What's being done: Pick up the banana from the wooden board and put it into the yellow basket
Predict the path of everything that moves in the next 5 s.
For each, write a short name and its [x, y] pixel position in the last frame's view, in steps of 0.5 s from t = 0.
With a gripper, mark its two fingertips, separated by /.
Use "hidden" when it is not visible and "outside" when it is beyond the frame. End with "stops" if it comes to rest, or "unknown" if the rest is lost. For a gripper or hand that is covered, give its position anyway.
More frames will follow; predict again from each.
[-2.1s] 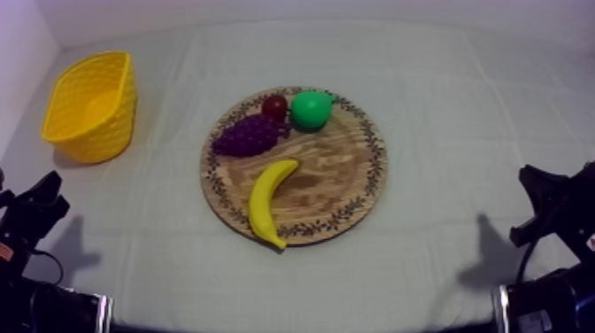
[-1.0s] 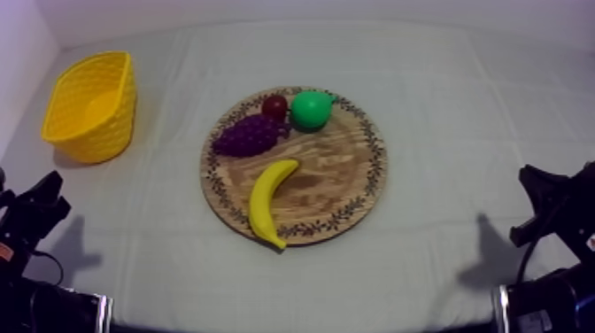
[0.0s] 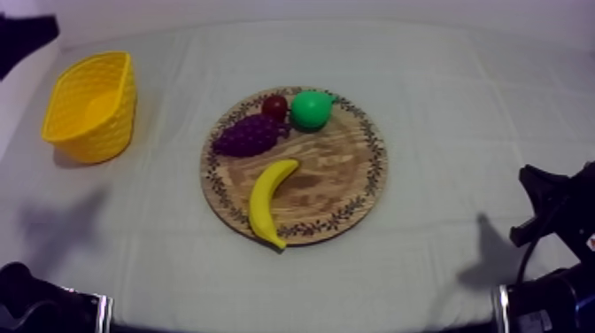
robot's left gripper: [58, 32]/[58, 32] [191, 15]/[192, 15] [239, 113]/[241, 114] [221, 147]/[227, 147] [209, 150]/[243, 149] [212, 156]/[250, 156] [213, 164]/[248, 164] [228, 179]/[263, 181] [244, 196]/[278, 201] [242, 198]/[275, 203] [251, 197]/[277, 202]

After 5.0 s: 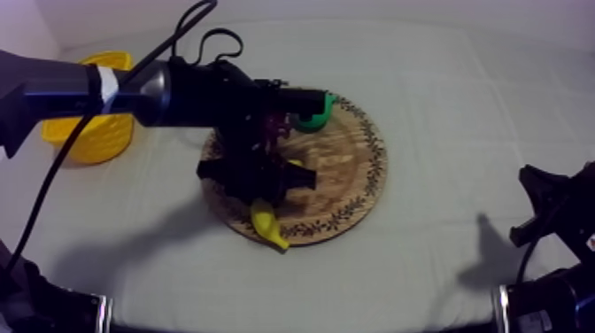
yellow banana: [269, 203] [271, 198] [218, 105] [173, 102] [127, 98] [81, 95] [91, 102] [95, 108] [97, 113] stops
robot's left gripper: [251, 197]/[277, 202] [254, 189]/[278, 194] [200, 104]/[227, 103] [103, 45]/[127, 38] [65, 81]/[85, 71] [71, 103]/[90, 94] [84, 110]/[101, 102] [85, 114]/[105, 104] [89, 102]/[102, 97] [86, 75]/[86, 75] [36, 138]/[36, 138]

